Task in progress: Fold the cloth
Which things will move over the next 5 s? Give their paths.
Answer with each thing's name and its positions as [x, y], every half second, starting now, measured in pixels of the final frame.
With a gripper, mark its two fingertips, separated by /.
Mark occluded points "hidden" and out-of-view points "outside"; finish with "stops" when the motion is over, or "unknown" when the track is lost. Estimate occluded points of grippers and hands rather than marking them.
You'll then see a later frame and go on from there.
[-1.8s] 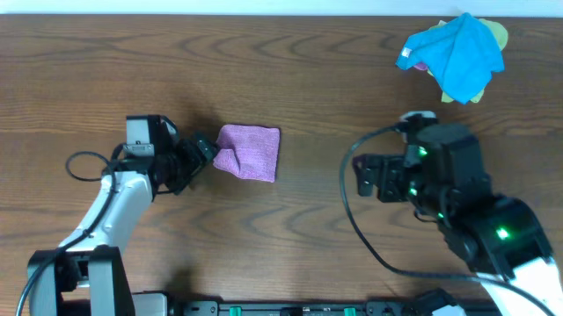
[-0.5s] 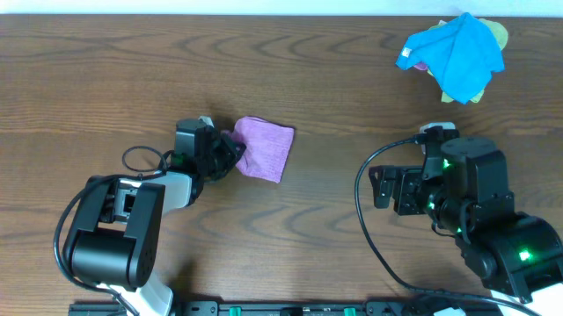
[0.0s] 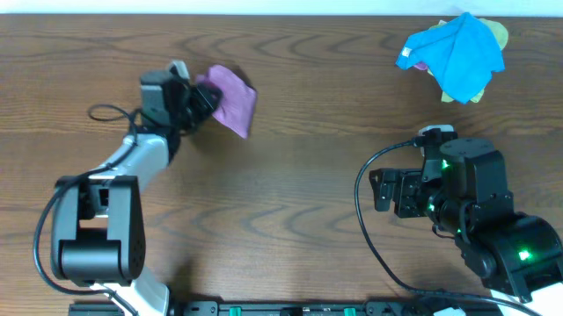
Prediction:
purple folded cloth: [229, 99] [201, 79] [173, 58] [162, 59] [158, 63] stops
robot's left gripper: [217, 91]/[217, 91] [162, 50]/[163, 49] [158, 49]/[158, 49] [133, 71]/[154, 56] [116, 89]/[142, 67] [120, 97]/[153, 76] [168, 115]/[207, 104] [205, 120]/[243, 114] [208, 120]/[245, 114] [181, 85]/[226, 90] [162, 131]/[209, 138]
robot's right gripper: [372, 174]/[422, 172] [372, 175]/[421, 174] [365, 174]/[413, 175] [365, 174]/[413, 176] [366, 171]/[415, 167] [411, 154]/[460, 151] [400, 171]/[439, 169] stops

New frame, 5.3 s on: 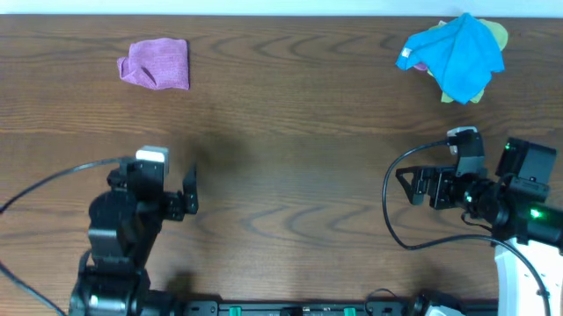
robot's left gripper: [145, 158]/[193, 166] [133, 206]/[182, 210] [122, 229]/[170, 228] [117, 240]/[166, 234] stops
robot's right gripper: [398, 172]/[437, 169] [398, 171]/[437, 169] [398, 171]/[437, 169] [398, 172]/[437, 169] [398, 172]/[437, 169] [397, 174]/[436, 171] [381, 208]/[425, 198] [383, 221]/[427, 211] [393, 221]/[439, 217] [398, 219]/[444, 220] [398, 219]/[444, 220]

